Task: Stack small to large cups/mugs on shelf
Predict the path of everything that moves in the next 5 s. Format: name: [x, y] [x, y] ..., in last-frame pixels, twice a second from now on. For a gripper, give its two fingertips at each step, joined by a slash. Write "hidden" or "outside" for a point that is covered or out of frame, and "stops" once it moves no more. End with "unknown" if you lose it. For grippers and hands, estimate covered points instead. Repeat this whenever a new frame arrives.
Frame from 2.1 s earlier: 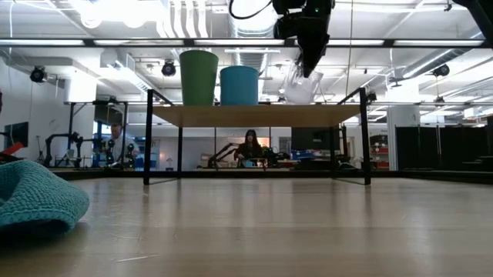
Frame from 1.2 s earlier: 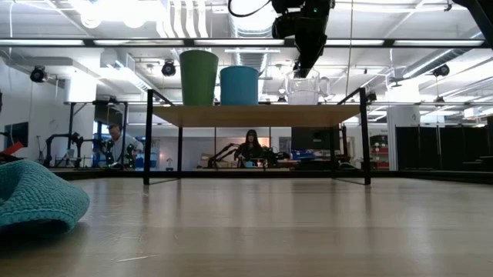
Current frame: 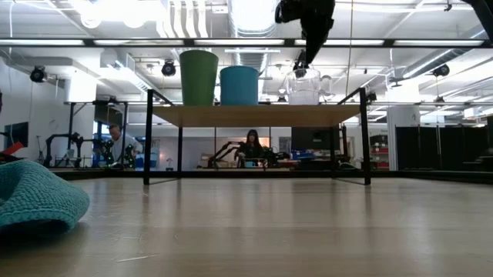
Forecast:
robot's right gripper: [307, 62]/[307, 63] [313, 46]/[313, 48] [329, 69]/[329, 71] [338, 83]/[337, 84] [331, 85]/[330, 85] [320, 88]/[320, 88] [316, 88]/[316, 88] [337, 62]/[338, 63] outside outside outside

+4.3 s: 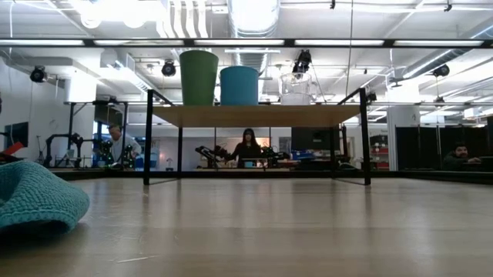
robot's left gripper: outside outside outside outside [97, 11]/[95, 3] [108, 25]/[106, 17] [119, 40]/[115, 32] [121, 55]/[116, 47] [121, 63]/[117, 55] stops
robot's right gripper: outside outside outside outside outside/[389, 4] [387, 9]/[383, 15] [398, 13]/[394, 19] [400, 42]/[395, 48] stops

